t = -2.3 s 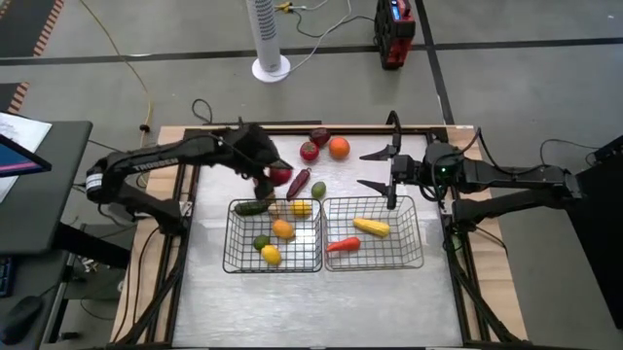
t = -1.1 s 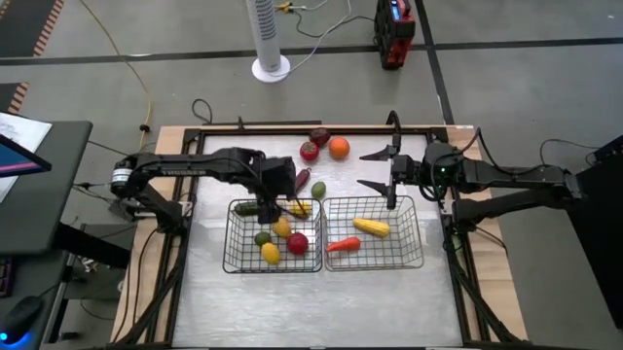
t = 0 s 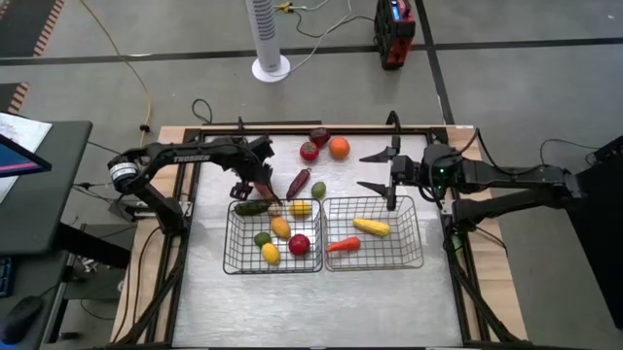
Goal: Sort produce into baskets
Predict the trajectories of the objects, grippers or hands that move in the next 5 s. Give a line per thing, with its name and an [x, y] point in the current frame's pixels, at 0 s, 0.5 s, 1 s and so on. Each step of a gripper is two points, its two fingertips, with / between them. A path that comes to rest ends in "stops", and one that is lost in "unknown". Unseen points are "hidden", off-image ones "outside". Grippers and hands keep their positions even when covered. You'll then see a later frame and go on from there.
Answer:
reddish vegetable with green end: [265, 192] [267, 191] [266, 188] [268, 181] [266, 185] [269, 182] [273, 180] [274, 171] [304, 167] [329, 200] [351, 203]
robot's left gripper: [258, 173]/[252, 187] [266, 176]/[260, 188] [263, 181]/[261, 184] [269, 174]/[269, 174] [264, 177]/[262, 184] [267, 169]/[263, 184] [266, 177]/[259, 187] [260, 171]/[258, 175] [291, 168]/[290, 173] [323, 197]/[321, 203] [349, 204]/[347, 210]
robot's right gripper: [358, 182]/[360, 161] [358, 182]/[360, 161] [358, 182]/[360, 161] [358, 182]/[360, 161] [358, 183]/[360, 161] [358, 183]/[360, 161] [358, 183]/[360, 161] [358, 183]/[360, 161] [367, 177]/[371, 156] [372, 175]/[376, 153] [375, 172]/[380, 150]

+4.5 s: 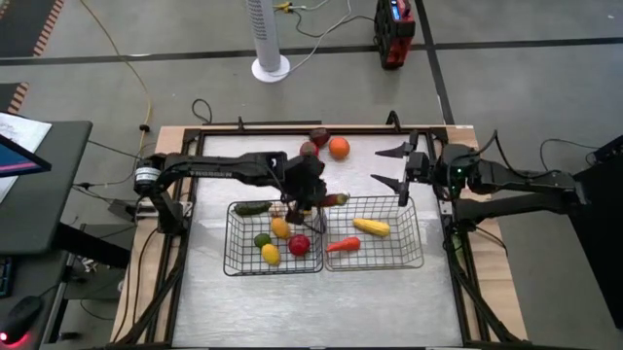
reddish vegetable with green end: [329, 200] [351, 203] [350, 232] stops
dark red pepper: hidden hidden hidden [299, 183] [299, 183] [299, 183] [298, 183] [295, 182] [295, 178] [313, 174] [334, 191]
yellow corn cob: [371, 227] [371, 227] [384, 227] stops
robot's left gripper: [323, 197]/[321, 203] [349, 204]/[347, 210] [344, 198]/[340, 214] [318, 165]/[318, 180] [298, 160]/[304, 172] [295, 163]/[304, 174] [298, 169]/[308, 182] [299, 169]/[305, 181] [299, 174]/[301, 179] [321, 167]/[322, 174] [343, 187]/[342, 195]

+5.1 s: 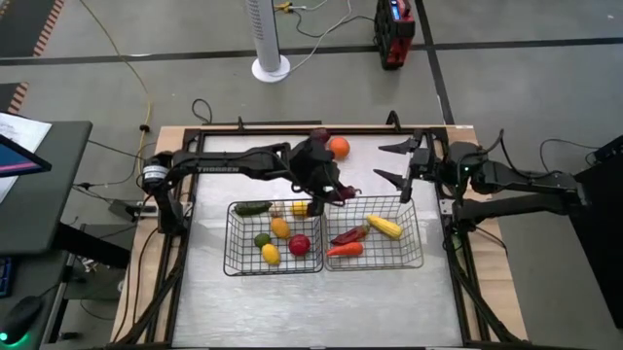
dark red pepper: [338, 194] [343, 201] [346, 209] [349, 220] stops
carrot: [346, 250] [346, 250] [349, 252] [356, 257] stops
robot's left gripper: [344, 190]/[343, 198] [351, 200]/[350, 208] [352, 204]/[349, 216] [326, 187]/[323, 205] [284, 160]/[286, 175] [242, 164]/[249, 176] [229, 176]/[236, 187] [237, 185]/[242, 196] [250, 188]/[252, 198] [251, 198]/[251, 207] [252, 198]/[251, 206]

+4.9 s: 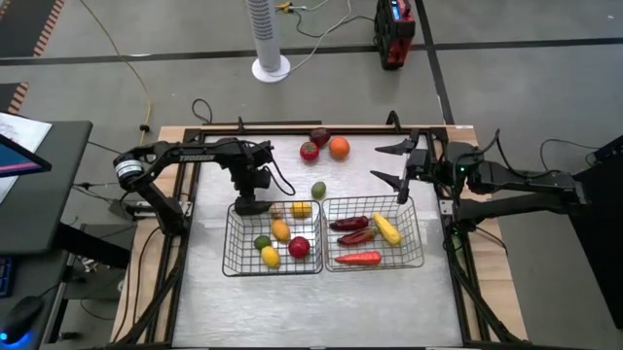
robot's left gripper: [253, 197]/[252, 206] [251, 191]/[248, 200] [257, 194]/[250, 202] [266, 200]/[258, 208] [265, 194]/[257, 202] [288, 167]/[285, 177] [309, 152]/[307, 163] [312, 172]/[310, 183] [294, 143]/[297, 156] [272, 142]/[277, 153] [270, 143]/[275, 154]
robot's right gripper: [371, 170]/[376, 149] [371, 170]/[376, 149] [371, 171]/[376, 150] [371, 171]/[376, 150] [370, 171]/[375, 150] [363, 172]/[368, 151] [338, 157]/[345, 141] [331, 145]/[338, 131] [334, 146]/[343, 128] [332, 155]/[341, 139] [333, 157]/[340, 143]

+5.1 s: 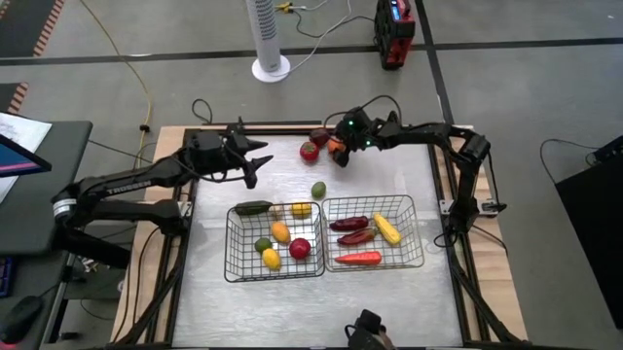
reddish vegetable with green end: [357, 236] [357, 236] [357, 236] [357, 236] [357, 236] [357, 236] [357, 237] [357, 238] [358, 243] [360, 249] [360, 249]
dark red pepper: [349, 224] [349, 224] [349, 224] [349, 224] [349, 224] [349, 224] [350, 224] [350, 226] [351, 230] [352, 236] [352, 236]
orange: [337, 147] [326, 164] [314, 182] [304, 220] [298, 232] stops
silver wire basket: [372, 233] [372, 233] [372, 233] [372, 233] [372, 233] [372, 233] [372, 234] [373, 236] [374, 240] [377, 246] [377, 246]
carrot: [359, 259] [359, 259] [359, 259] [359, 259] [359, 259] [359, 259] [360, 259] [360, 261] [363, 265] [367, 270] [367, 270]
robot's right gripper: [333, 158]/[340, 144] [333, 160]/[339, 145] [311, 191]/[311, 170] [306, 227]/[300, 202] [305, 216]/[301, 191] [310, 163]/[316, 142] [325, 186]/[328, 166] [326, 188]/[321, 169] [323, 200]/[313, 183] [321, 197]/[311, 180] [323, 203]/[313, 189]

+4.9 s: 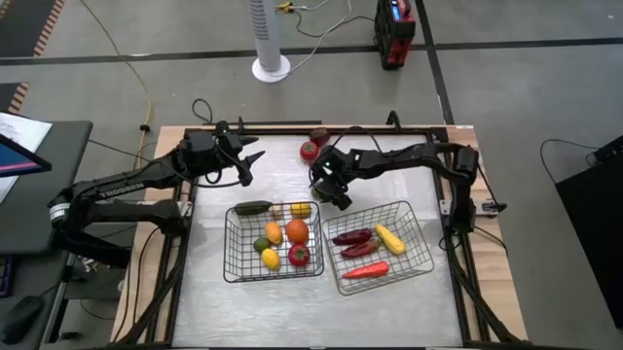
green avocado: [318, 192] [323, 190] [324, 188] [325, 187] [327, 186] [328, 186] [330, 185] [331, 185] hidden hidden hidden
robot's right gripper: [321, 203]/[311, 188] [320, 198]/[315, 191] [311, 185]/[311, 185] [316, 185]/[315, 183] [324, 193]/[317, 181] [331, 194]/[324, 180] [332, 195]/[325, 181] [332, 193]/[327, 182] [327, 186]/[323, 176] [312, 185]/[307, 173] [304, 217]/[297, 205]

